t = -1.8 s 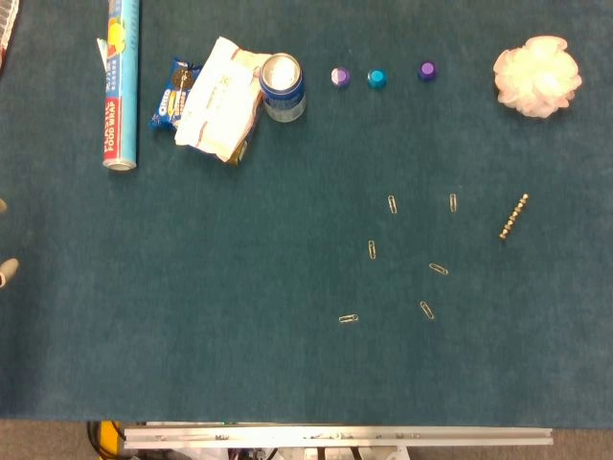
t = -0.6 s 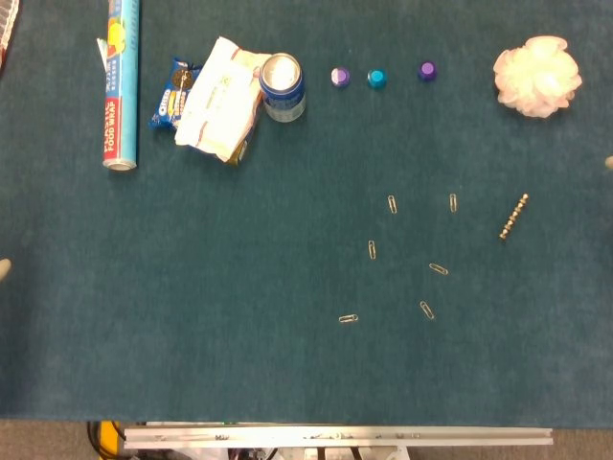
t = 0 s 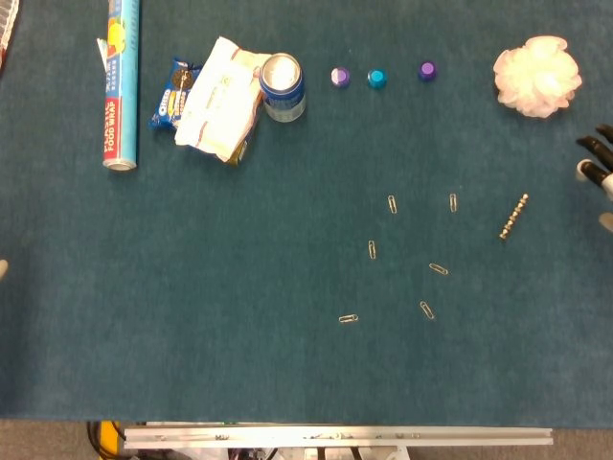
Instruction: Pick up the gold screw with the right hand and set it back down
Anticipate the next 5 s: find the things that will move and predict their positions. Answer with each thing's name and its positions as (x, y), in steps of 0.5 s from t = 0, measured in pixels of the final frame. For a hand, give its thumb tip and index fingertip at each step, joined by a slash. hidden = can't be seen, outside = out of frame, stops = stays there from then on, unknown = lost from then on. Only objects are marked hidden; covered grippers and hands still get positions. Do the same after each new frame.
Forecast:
right robot hand: (602, 218)/(580, 173) (584, 216)/(561, 179) (569, 214)/(545, 184) (559, 213)/(534, 187) (550, 211)/(525, 189) (543, 209)/(518, 188) (535, 207)/(513, 190) (530, 205)/(511, 192) (526, 206)/(509, 193) stops

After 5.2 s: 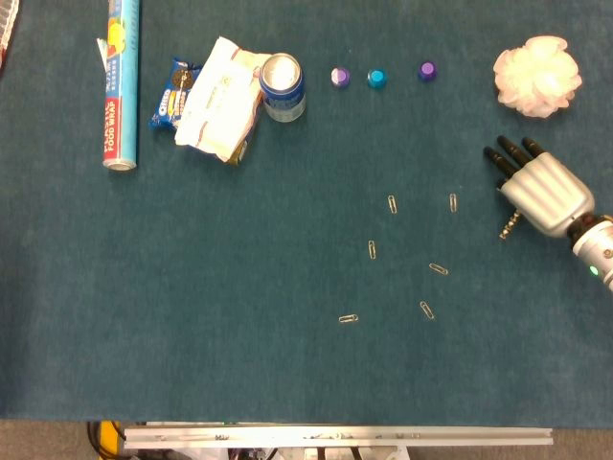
gold beaded screw: (515, 218) (516, 218) (518, 219) (524, 214) (523, 199) (500, 183) (479, 177) (473, 179) (463, 181) (457, 185) (448, 206)
right robot hand: (522, 207)/(510, 196) (523, 208)/(511, 197) (527, 209)/(514, 198) (533, 206)/(519, 196) (528, 196)/(513, 190) (505, 180)/(490, 173) (484, 175)/(468, 170) (477, 177)/(462, 172) (467, 179)/(453, 173) (462, 182)/(447, 176) (452, 203)/(438, 198)

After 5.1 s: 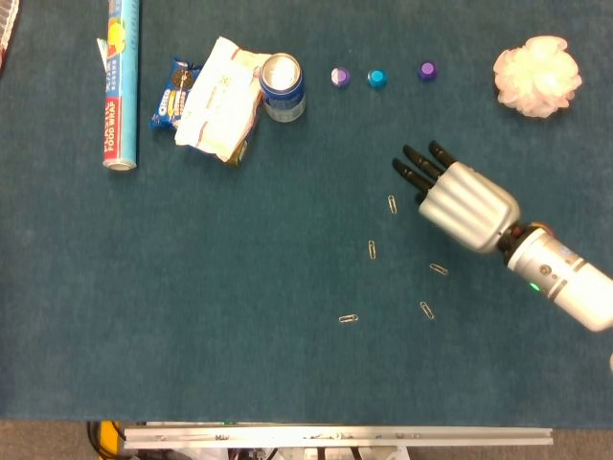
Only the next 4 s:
gold beaded screw: (447, 209) (441, 231) (437, 248) (446, 242) (469, 222) (496, 204) (503, 197) stops
metal paper clip: (439, 269) (439, 269) (436, 271) (443, 262) (463, 246) (489, 230) (491, 218) stops
right robot hand: (451, 206)/(437, 201) (445, 227)/(431, 222) (441, 244)/(427, 240) (450, 238)/(436, 234) (475, 220)/(459, 216) (504, 205)/(488, 199) (540, 226)/(505, 181) (599, 225)/(584, 156) outside

